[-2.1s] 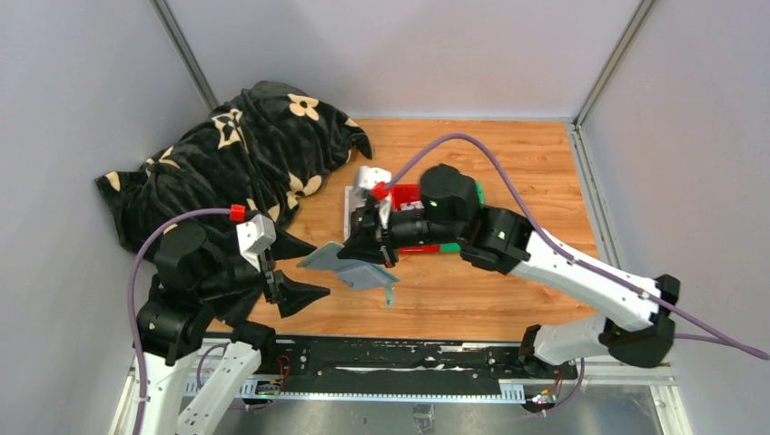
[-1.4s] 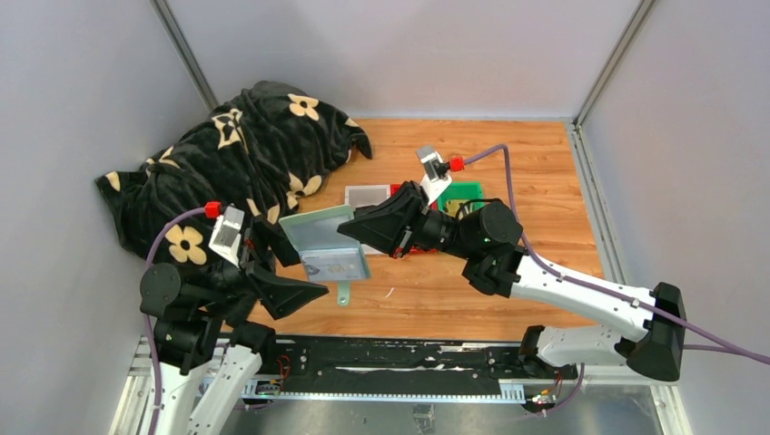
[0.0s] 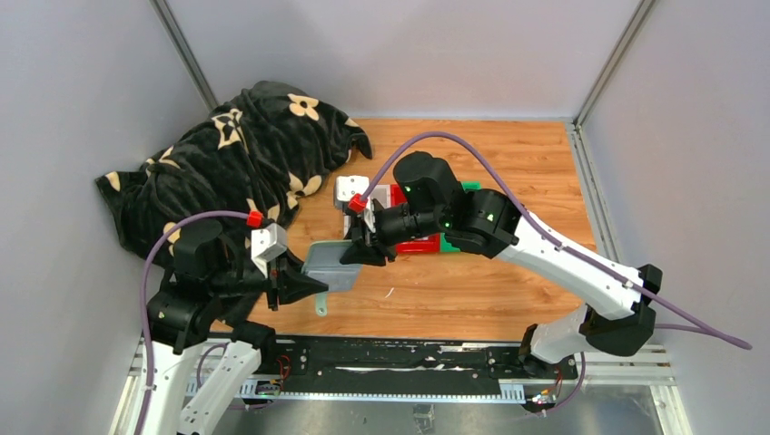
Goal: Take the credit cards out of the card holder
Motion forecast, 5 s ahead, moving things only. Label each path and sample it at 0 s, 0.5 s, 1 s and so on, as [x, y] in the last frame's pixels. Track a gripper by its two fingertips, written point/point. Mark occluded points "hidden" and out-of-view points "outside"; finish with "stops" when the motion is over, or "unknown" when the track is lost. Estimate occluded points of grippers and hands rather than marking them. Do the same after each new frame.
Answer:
pale green card holder: [333, 266] [330, 255] [327, 245] [332, 232] [333, 226] [347, 232] [349, 244] stops
white credit card: hidden hidden [316, 256] [316, 241] [318, 235] [330, 235] [332, 246] [331, 245] [336, 244] stops
robot's left gripper: [328, 280]/[329, 285] [322, 262]/[329, 303] [311, 235]/[326, 277] [318, 229]/[324, 268] [324, 234]/[325, 245] [333, 241]/[334, 245] [334, 253]/[334, 258] [332, 253]/[333, 258] [335, 243]/[336, 262] [333, 252]/[332, 262] [333, 247]/[333, 257]
robot's right gripper: [340, 259]/[340, 248] [337, 266]/[337, 266] [348, 241]/[348, 241] [351, 232]/[351, 232] [352, 227]/[352, 227] [359, 224]/[361, 218] [356, 239]/[356, 237] [362, 247]/[362, 247] stops

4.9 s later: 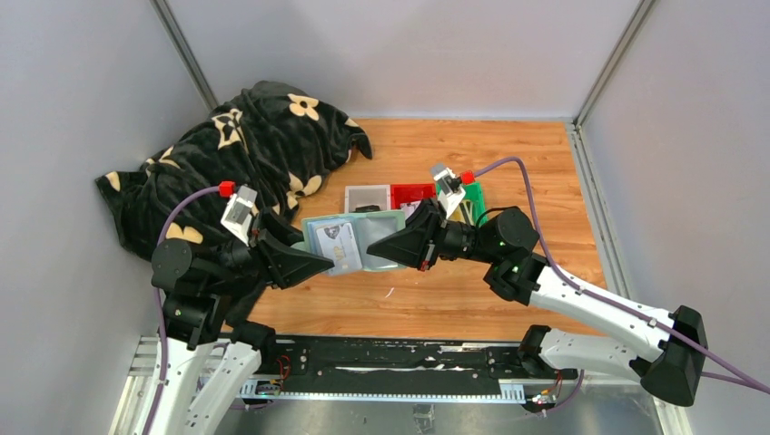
robot's left gripper: [333, 245]/[333, 259] [332, 239]/[332, 264] [332, 248]/[331, 258] [332, 245]/[333, 249] [331, 236]/[333, 238] [335, 243]/[337, 246] [336, 246]/[337, 249] stops
robot's right gripper: [367, 246]/[367, 245] [362, 250]/[362, 250] [360, 251]/[360, 250] [377, 238]/[377, 226] [373, 228]/[372, 218] [358, 256]/[357, 249] [358, 260]/[358, 252] [349, 255]/[349, 253] [356, 254]/[356, 254] [359, 255]/[359, 255] [352, 258]/[351, 256]

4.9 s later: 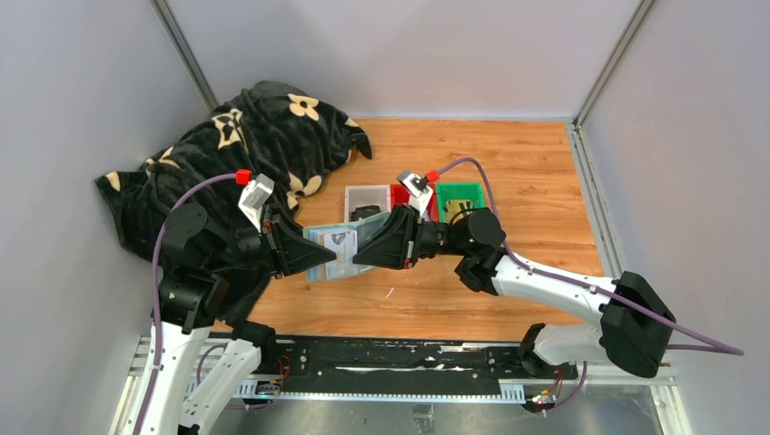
pale green card holder: [348, 248] [347, 246] [354, 244] [362, 243] [362, 240] stops
white credit card: [340, 254] [339, 251] [347, 248] [356, 246] [355, 245] [354, 244] [355, 246] [355, 246] [354, 246] [355, 245] [376, 235]
robot's right gripper: [352, 258]/[351, 256] [351, 253]/[351, 253] [358, 246]/[358, 246] [367, 247]/[367, 247] [365, 248]/[364, 247] [367, 248]/[364, 245] [365, 244]/[365, 244] [373, 242]/[371, 240] [370, 250]/[366, 243] [367, 244]/[367, 244] [378, 245]/[378, 245]

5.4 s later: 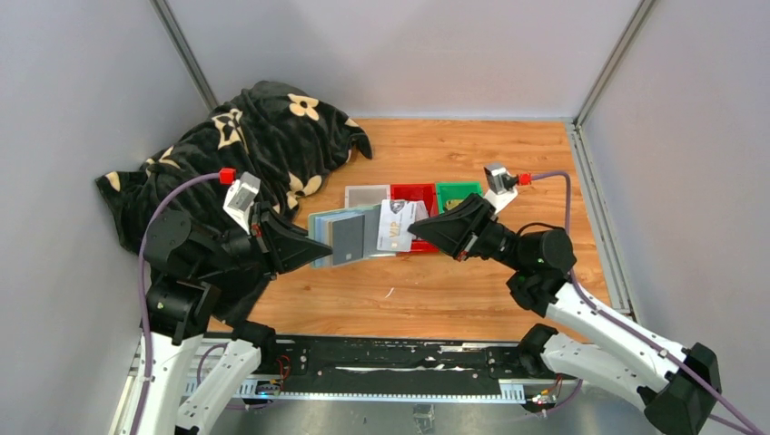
pale green card holder: [353, 236] [351, 241] [351, 249] [351, 255] [351, 257] [351, 257] [350, 262] [349, 267] [338, 259] [326, 250] [315, 242]
white credit card: [396, 226] [408, 219] [416, 214] stops
robot's left gripper: [331, 244]/[331, 245] [322, 242]/[322, 243] [323, 257]/[323, 258] [327, 259]/[328, 260] [325, 261]/[326, 262] [325, 260]/[326, 261] [324, 265]/[325, 266] [326, 269]/[326, 270] [320, 261]/[321, 262] [306, 250]/[306, 251] [300, 247]/[300, 249]
robot's right gripper: [409, 224]/[409, 224] [439, 198]/[439, 198] [430, 204]/[430, 204] [414, 207]/[414, 207] [400, 204]/[418, 203] [372, 220]/[384, 202] [355, 272]/[354, 243] [352, 265]/[357, 235] [343, 273]/[348, 250] [329, 245]/[338, 240] [314, 234]/[325, 238]

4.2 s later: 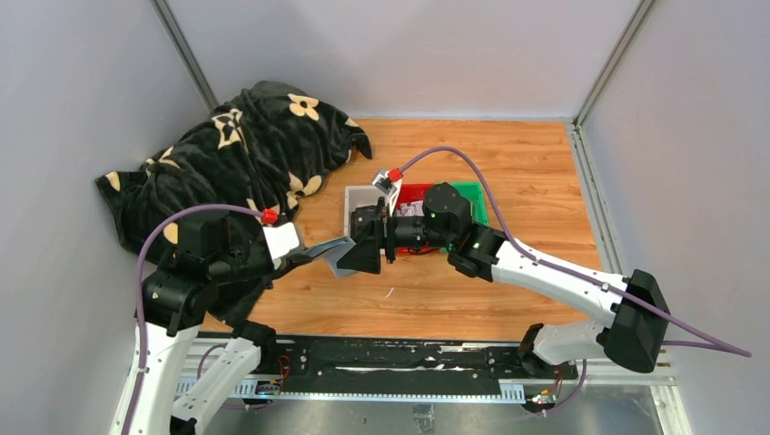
pale green card holder: [332, 255] [321, 246] [310, 238] [300, 229] [302, 228] [331, 243] [382, 281] [402, 290] stops
robot's left gripper: [312, 254]/[312, 256] [301, 248]/[302, 249] [298, 248]/[298, 249] [294, 231]/[294, 232] [294, 233]/[294, 234] [294, 227]/[306, 265] [294, 230]/[310, 269] [288, 224]/[311, 254] [276, 224]/[306, 240] [269, 212]/[302, 221] [270, 212]/[303, 217]
robot's right gripper: [337, 264]/[345, 248] [317, 238]/[328, 239] [312, 237]/[323, 243] [310, 237]/[318, 248] [309, 233]/[313, 239] [349, 255]/[349, 255] [388, 292]/[403, 295] [442, 254]/[473, 249] [518, 228]/[552, 240] [540, 227]/[571, 243] [528, 222]/[560, 234]

